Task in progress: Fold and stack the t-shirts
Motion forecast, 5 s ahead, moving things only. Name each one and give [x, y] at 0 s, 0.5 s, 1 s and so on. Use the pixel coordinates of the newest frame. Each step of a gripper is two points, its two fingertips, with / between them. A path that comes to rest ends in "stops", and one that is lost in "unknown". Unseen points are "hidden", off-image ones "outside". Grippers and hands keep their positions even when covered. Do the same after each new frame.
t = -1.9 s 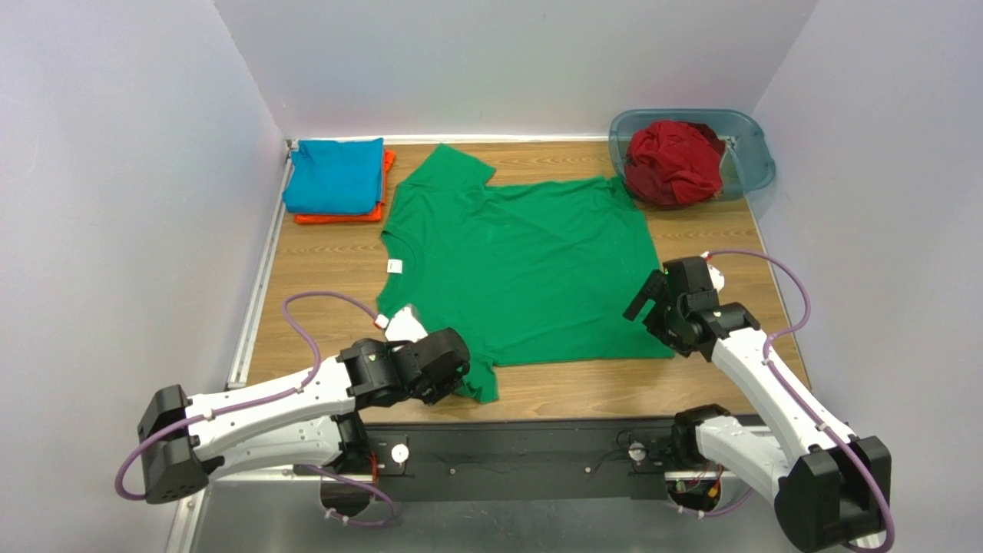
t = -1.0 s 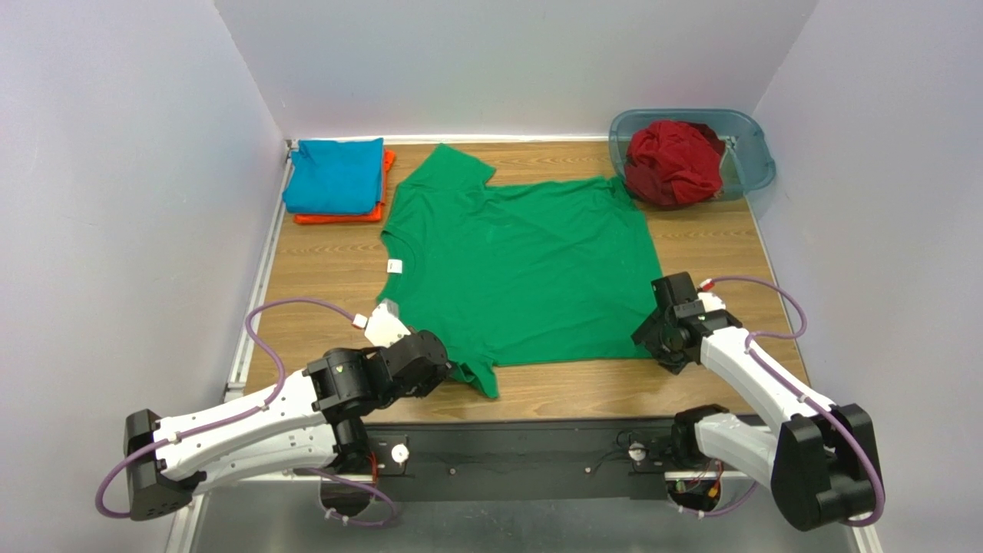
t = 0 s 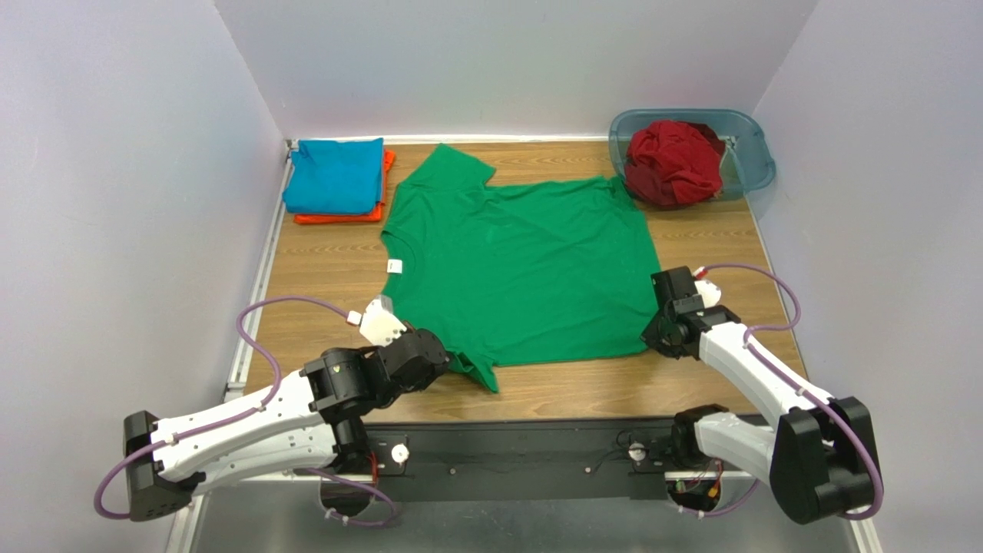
green t-shirt: [515, 270] [515, 260] [516, 249] [516, 243] [516, 241] [516, 240] [516, 240] [517, 244] [516, 263] [513, 287] [510, 296]
left gripper: [447, 363]/[452, 356] [448, 321]/[452, 314] [439, 277]/[441, 271] [435, 254]/[437, 248] [436, 234]/[436, 220] [453, 208]/[441, 163] [465, 233]/[444, 191] [463, 265]/[439, 224] [457, 296]/[427, 256] [444, 319]/[410, 279] [435, 315]/[400, 275]
right gripper: [644, 339]/[651, 349] [642, 315]/[648, 321] [637, 292]/[643, 299] [631, 274]/[638, 280] [623, 261]/[636, 270] [609, 250]/[644, 270] [605, 261]/[640, 277] [603, 282]/[639, 297] [602, 305]/[641, 323] [603, 325]/[643, 349] [605, 325]/[646, 350]

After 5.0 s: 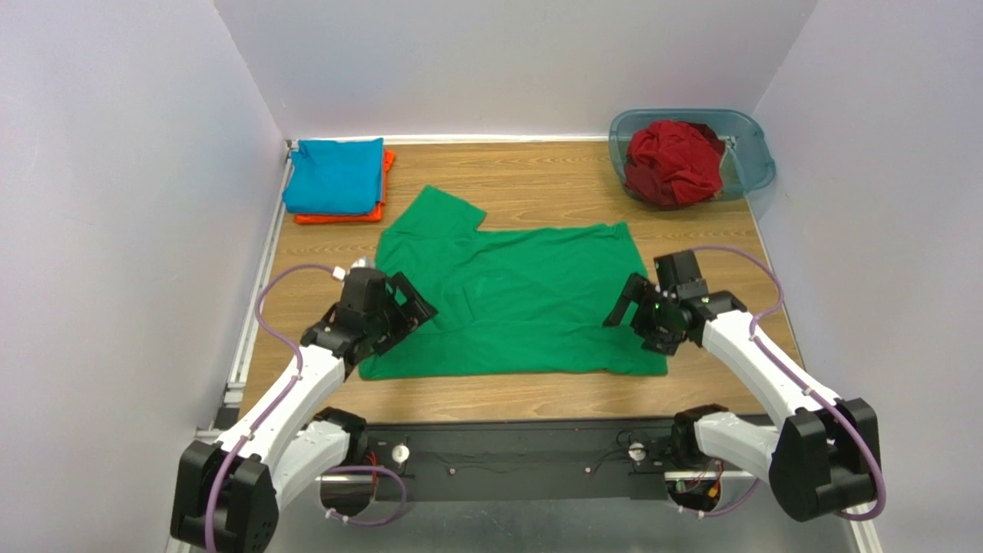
left gripper: [435, 313]/[399, 273] [450, 180]/[428, 132] [453, 158]/[445, 114] [444, 181]/[439, 151] [436, 183]/[430, 178] [436, 177]/[430, 180] [435, 190]/[429, 192] [433, 190]/[427, 192] [430, 206]/[425, 209] [425, 229]/[421, 233] [417, 246]/[412, 252]
right gripper: [605, 324]/[647, 349] [614, 246]/[653, 267] [611, 246]/[648, 264] [608, 250]/[647, 266] [608, 249]/[647, 266] [601, 221]/[636, 237] [601, 213]/[629, 228] [614, 221]/[624, 227] [617, 229]/[625, 233] [622, 235]/[630, 241] [626, 240]/[634, 248]

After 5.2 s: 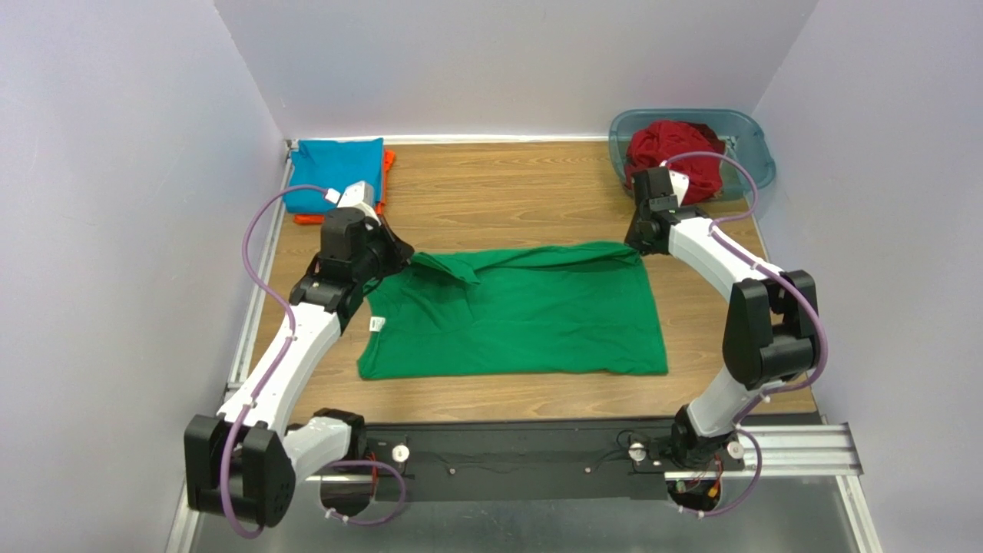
left gripper: [413, 253]/[409, 260] [405, 263]/[401, 270] [401, 276]/[396, 284] [399, 300]/[394, 309] [409, 306]/[384, 296] [427, 294]/[379, 257] [447, 285]/[412, 244] [446, 290]/[416, 248] [442, 290]/[412, 249] [438, 289]/[409, 249] [446, 289]/[417, 248]
right gripper: [628, 243]/[636, 250] [631, 246]/[639, 253] [636, 259]/[644, 266] [639, 271]/[647, 278] [633, 279]/[651, 289] [621, 282]/[654, 297] [617, 290]/[652, 304] [625, 300]/[644, 310] [632, 298]/[644, 307] [639, 295]/[647, 303] [631, 291]/[651, 302]

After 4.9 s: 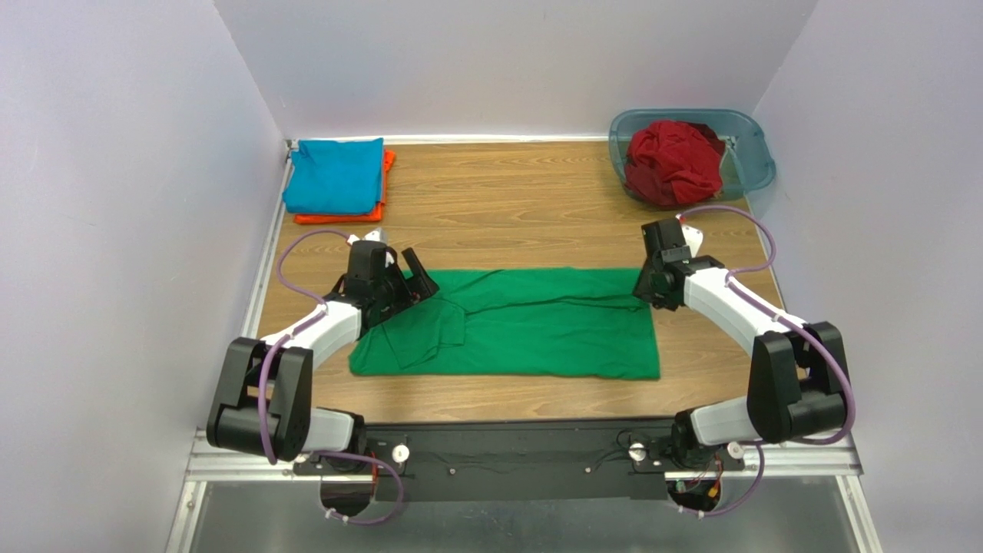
green t-shirt: [505, 323] [505, 323] [505, 323] [505, 323] [505, 323] [505, 323] [507, 324] [507, 324] [509, 322] [525, 305] [547, 291]
left gripper: [438, 289]/[409, 249] [468, 290]/[441, 247] [470, 332]/[462, 312] [466, 341]/[465, 327] [465, 341]/[464, 333] [471, 335]/[470, 328] [481, 340]/[478, 316] [482, 313]/[465, 261] [452, 301]/[431, 256] [478, 247]/[459, 202] [543, 189]/[526, 149]
right gripper: [634, 295]/[650, 306] [622, 278]/[654, 292] [620, 283]/[653, 296] [620, 283]/[653, 296] [620, 283]/[653, 296] [620, 283]/[653, 296] [618, 283]/[650, 297] [602, 287]/[636, 297] [578, 288]/[615, 295] [576, 319]/[613, 327] [552, 377]/[593, 374]

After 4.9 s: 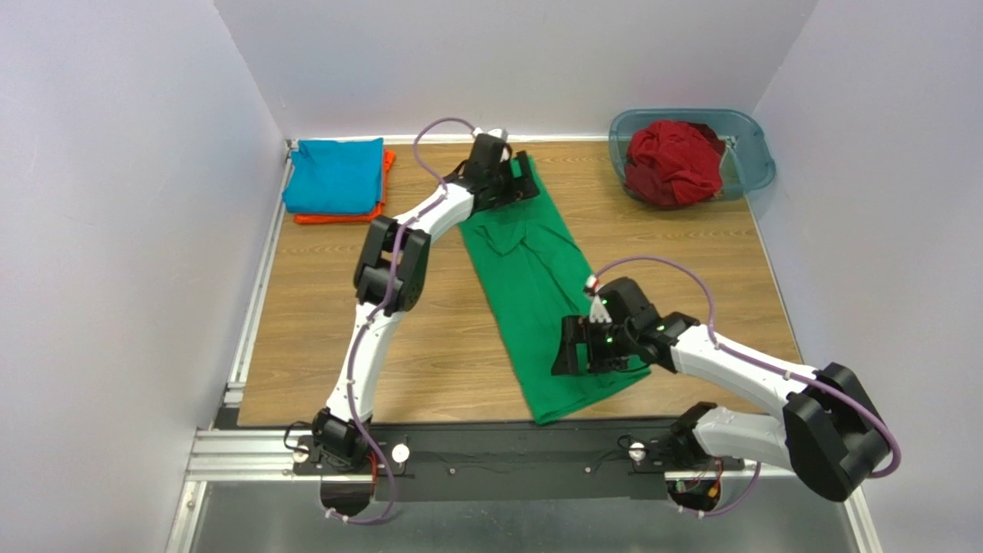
left gripper: [538, 194]/[524, 152] [567, 169]/[538, 134] [572, 168]/[539, 135] [583, 172]/[545, 141] [570, 120]/[527, 81] [522, 284]/[491, 240] [502, 371]/[476, 322] [495, 400]/[477, 363] [492, 407]/[485, 394] stops
right gripper: [555, 373]/[596, 372] [539, 390]/[581, 384] [520, 399]/[564, 387] [509, 401]/[552, 385] [524, 374]/[565, 367] [542, 379]/[576, 373] [549, 387]/[572, 383] [554, 394]/[568, 390] [559, 396]/[567, 392] [545, 389]/[555, 386] [536, 400]/[557, 391]

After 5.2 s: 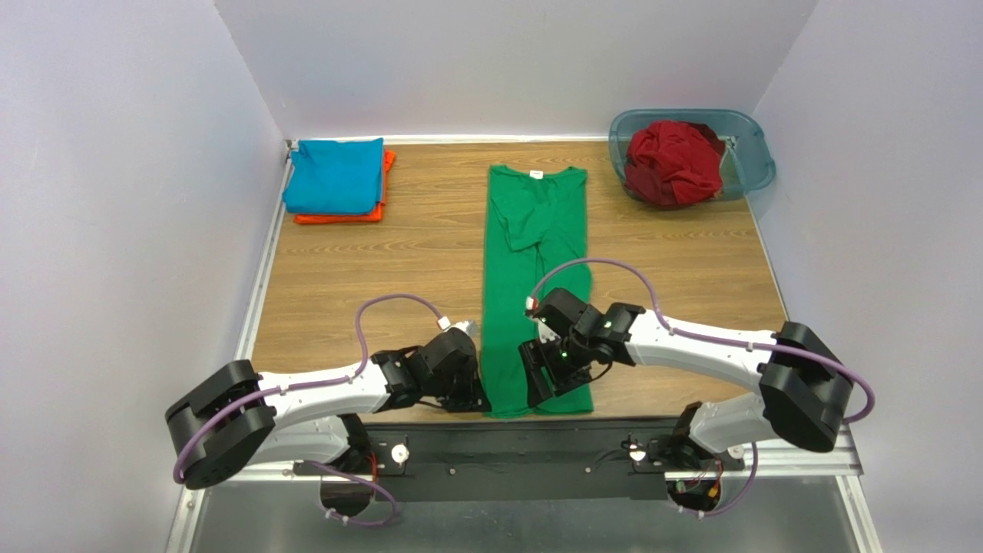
green t-shirt: [538, 292] [538, 292] [538, 294] [540, 299] [542, 294] [542, 273] [543, 256] [544, 250] stops
left gripper: [490, 409]/[484, 399] [490, 409]/[484, 399] [489, 410]/[484, 400] [489, 411]/[485, 403] [503, 388]/[498, 381] [509, 330]/[505, 324] [507, 277]/[504, 271] [506, 249]/[503, 243] [505, 235]/[502, 229] [507, 229]/[498, 206] [511, 227]/[495, 181]
right gripper: [531, 406]/[559, 393] [555, 399]/[578, 393] [582, 408]/[593, 407] [591, 414]/[598, 414] [585, 387]/[591, 388] [582, 338]/[588, 342] [585, 296]/[591, 300] [583, 265]/[590, 270] [581, 246]/[587, 251] [579, 241]/[591, 246] [578, 243]/[596, 247]

